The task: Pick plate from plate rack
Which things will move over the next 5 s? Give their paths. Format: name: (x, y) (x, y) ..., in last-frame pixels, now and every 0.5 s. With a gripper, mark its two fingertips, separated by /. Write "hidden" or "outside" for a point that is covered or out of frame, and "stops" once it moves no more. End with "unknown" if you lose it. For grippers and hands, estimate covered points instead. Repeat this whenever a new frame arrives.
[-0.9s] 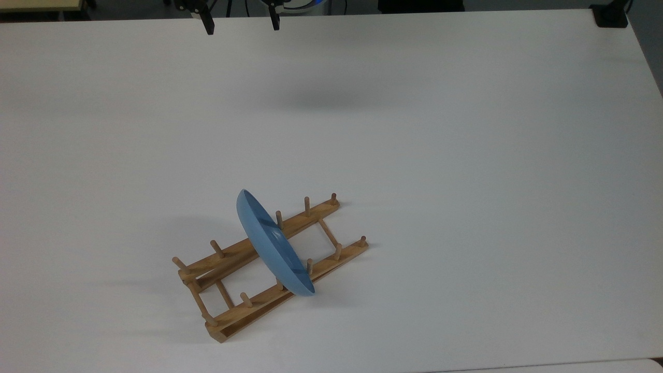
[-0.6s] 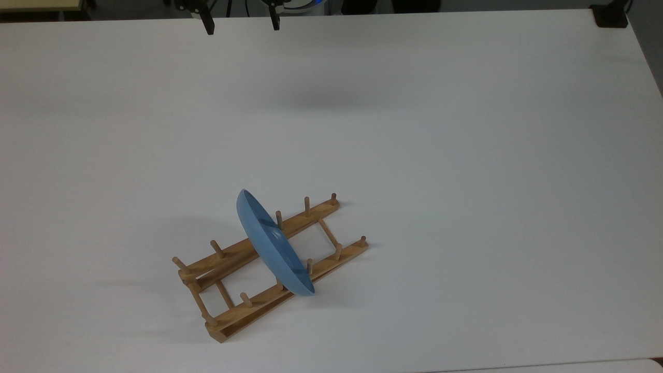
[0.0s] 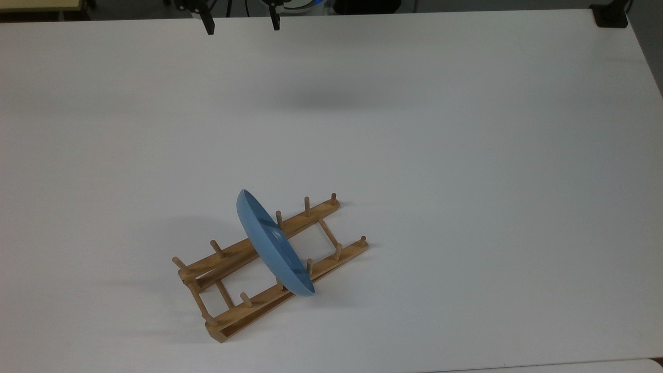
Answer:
blue plate: (276, 243) (276, 243) (276, 243) (276, 243) (276, 243) (276, 243) (276, 244) (277, 253) (255, 242) (246, 139) (248, 84)
gripper: (216, 33)/(275, 29) (216, 33)/(275, 28) (210, 29)/(268, 20) (181, 34)/(241, 29) (152, 115)/(217, 117) (182, 183)/(245, 186) (226, 206)/(271, 207) (239, 221)/(252, 221) (213, 212)/(218, 212) (197, 115)/(202, 115) (199, 53)/(203, 52)

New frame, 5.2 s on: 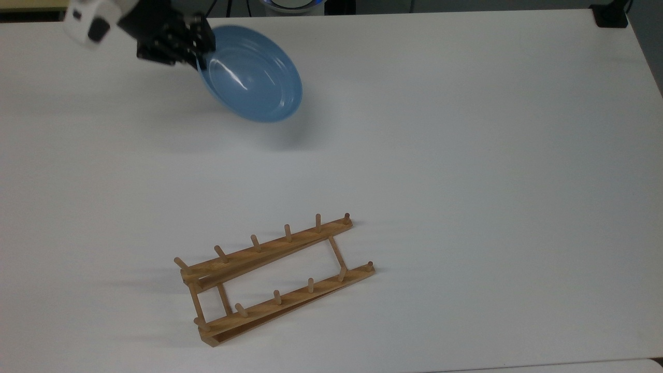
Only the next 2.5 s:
blue plate: (250, 74) (252, 114) (257, 125) (263, 127) stops
gripper: (209, 75)/(212, 74) (216, 115)/(219, 114) (218, 130)/(222, 129) (197, 128)/(225, 121) (185, 51)/(229, 40) (226, 6)/(279, 16)

